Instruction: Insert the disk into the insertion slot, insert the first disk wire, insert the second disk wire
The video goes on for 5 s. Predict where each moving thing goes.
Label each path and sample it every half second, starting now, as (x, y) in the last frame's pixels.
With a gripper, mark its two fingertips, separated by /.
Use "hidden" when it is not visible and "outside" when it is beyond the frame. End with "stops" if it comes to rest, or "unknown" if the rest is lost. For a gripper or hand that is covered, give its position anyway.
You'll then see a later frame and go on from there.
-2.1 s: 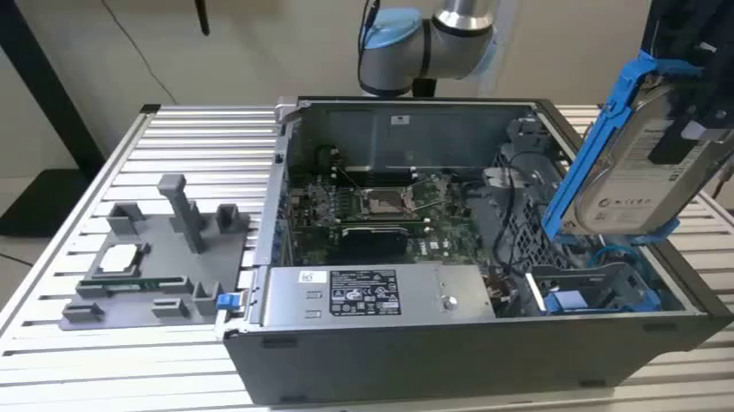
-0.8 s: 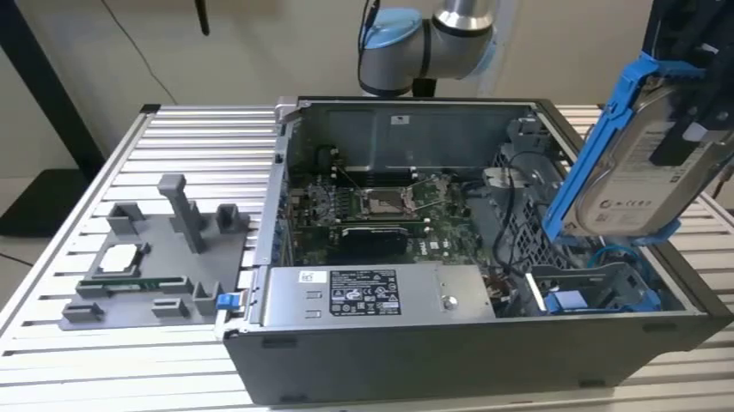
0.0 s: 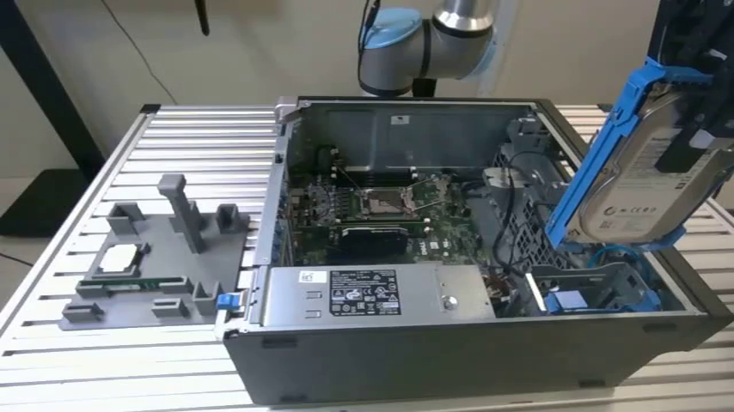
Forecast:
hard disk in blue caddy: (658, 161) (658, 164) (657, 166) (656, 168) (655, 171) (655, 174) (656, 177) (656, 180) (657, 183) stops
gripper: (657, 159)/(657, 159) (657, 159)/(657, 159) (657, 159)/(657, 159) (655, 162)/(655, 162) (652, 168)/(652, 168) (653, 173)/(653, 173) (654, 176)/(654, 176) (654, 179)/(654, 179) (653, 182)/(653, 182) stops

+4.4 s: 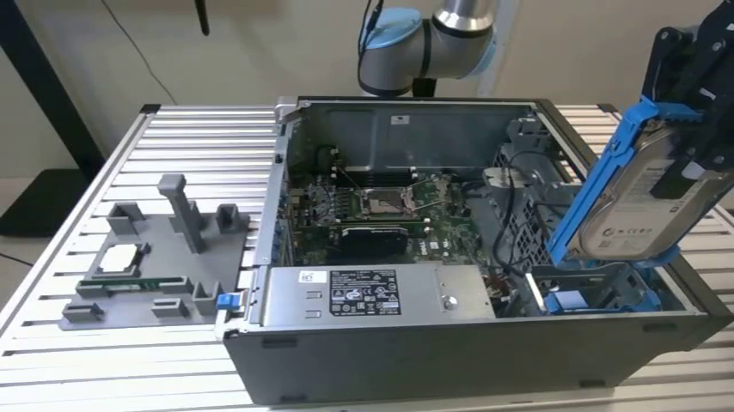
hard disk in blue caddy: (657, 185) (656, 186) (655, 187) (654, 189) (654, 190) (653, 192) (651, 194) (650, 195) stops
gripper: (653, 184)/(653, 184) (652, 185)/(652, 185) (652, 186)/(652, 186) (651, 187)/(651, 187) (650, 189)/(650, 189) (649, 191)/(649, 191) (648, 192)/(648, 192) (647, 194)/(647, 194) stops

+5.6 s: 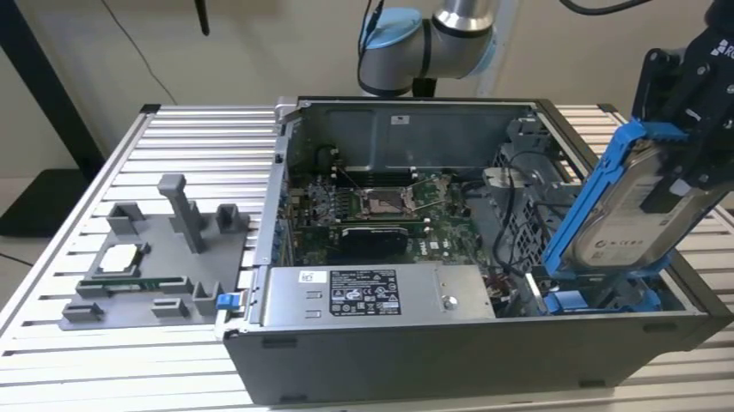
hard disk in blue caddy: (647, 200) (643, 206) (638, 212) (635, 216) (631, 219) (629, 222) (626, 225) (623, 228) (620, 233) (617, 238) (613, 247)
gripper: (643, 198)/(643, 198) (640, 202)/(640, 202) (635, 209)/(635, 209) (632, 212)/(632, 212) (629, 215)/(629, 215) (626, 218)/(626, 218) (623, 220)/(623, 220) (618, 223)/(618, 223) (615, 227)/(615, 227) (612, 233)/(612, 233) (613, 237)/(613, 237)

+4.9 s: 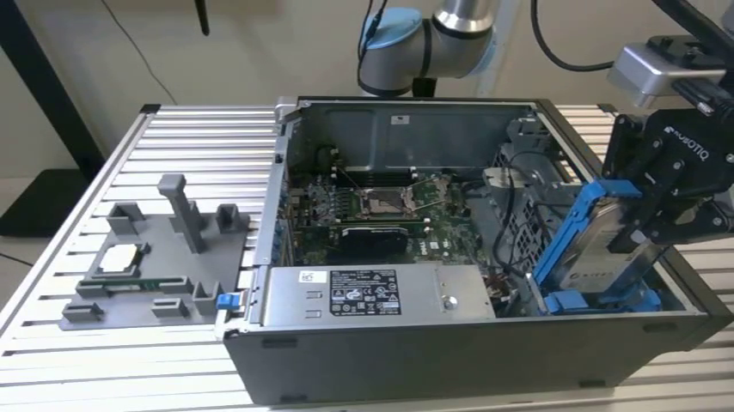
hard disk in blue caddy: (616, 243) (601, 265) (580, 295) (571, 307) stops
gripper: (613, 237)/(613, 237) (599, 194)/(650, 264) (610, 178)/(665, 248) (603, 173)/(658, 243) (594, 169)/(646, 238) (588, 165)/(638, 232) (584, 163)/(633, 228) (583, 163)/(631, 228) (583, 164)/(630, 230) (582, 167)/(628, 232) (578, 170)/(622, 234)

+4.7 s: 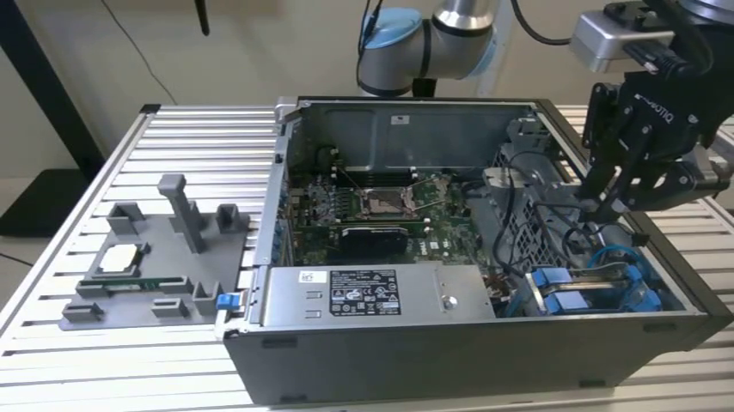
gripper: (580, 169)/(626, 233) (577, 171)/(621, 235) (580, 171)/(624, 235) (579, 174)/(622, 238) (591, 214)/(591, 214) (591, 213)/(591, 213) (591, 214)/(591, 214) stops

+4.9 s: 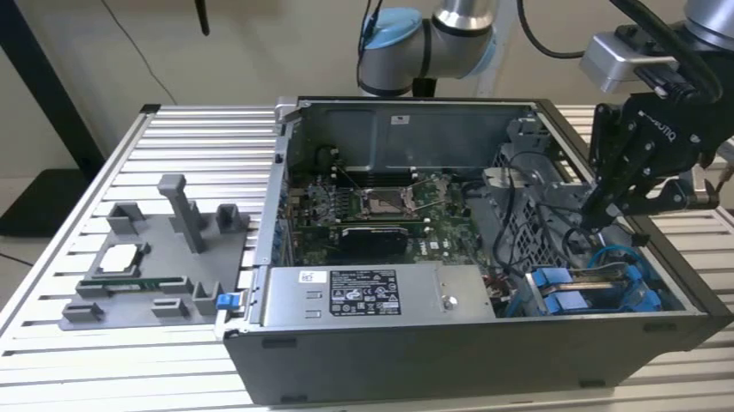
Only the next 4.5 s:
black disk wire with connector: (569, 211) (570, 214) (571, 217) (572, 220) (575, 224) (578, 228) stops
gripper: (594, 217)/(594, 217) (597, 221)/(597, 221) (600, 225)/(600, 225) (604, 234)/(604, 234) (609, 245)/(609, 245) (613, 252)/(613, 252) stops

